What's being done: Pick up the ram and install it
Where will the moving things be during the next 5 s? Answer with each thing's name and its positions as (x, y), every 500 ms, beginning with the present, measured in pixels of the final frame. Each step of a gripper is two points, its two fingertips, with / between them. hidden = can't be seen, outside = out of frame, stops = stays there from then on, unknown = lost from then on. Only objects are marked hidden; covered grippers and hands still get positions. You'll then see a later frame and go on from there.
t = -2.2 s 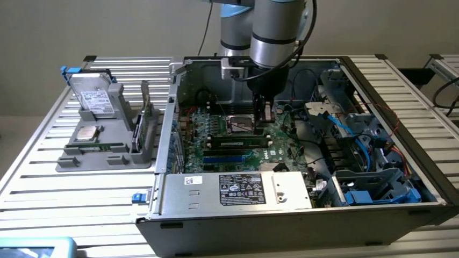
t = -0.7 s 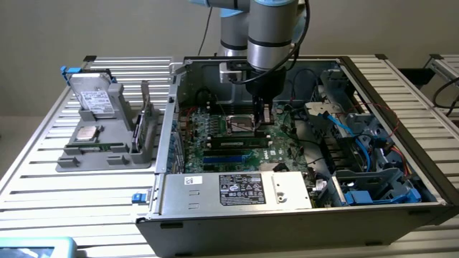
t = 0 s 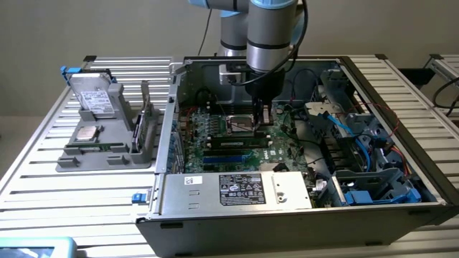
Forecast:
gripper: (258, 137)/(258, 137) (258, 137)/(258, 137) (258, 138)/(258, 138) (258, 138)/(258, 138) (258, 138)/(258, 138) (258, 138)/(258, 138) (258, 138)/(258, 139) (256, 136)/(256, 136) (250, 135)/(250, 136) (243, 136)/(243, 136) (240, 136)/(240, 136)

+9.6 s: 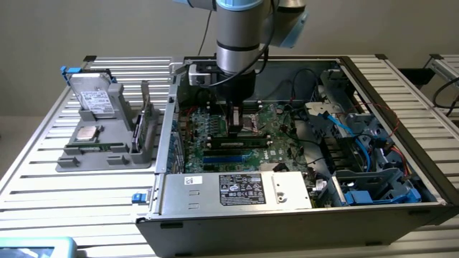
gripper: (232, 137)/(232, 137) (232, 138)/(232, 138) (232, 139)/(232, 139) (232, 139)/(232, 139) (234, 137)/(234, 137) (240, 136)/(240, 136) stops

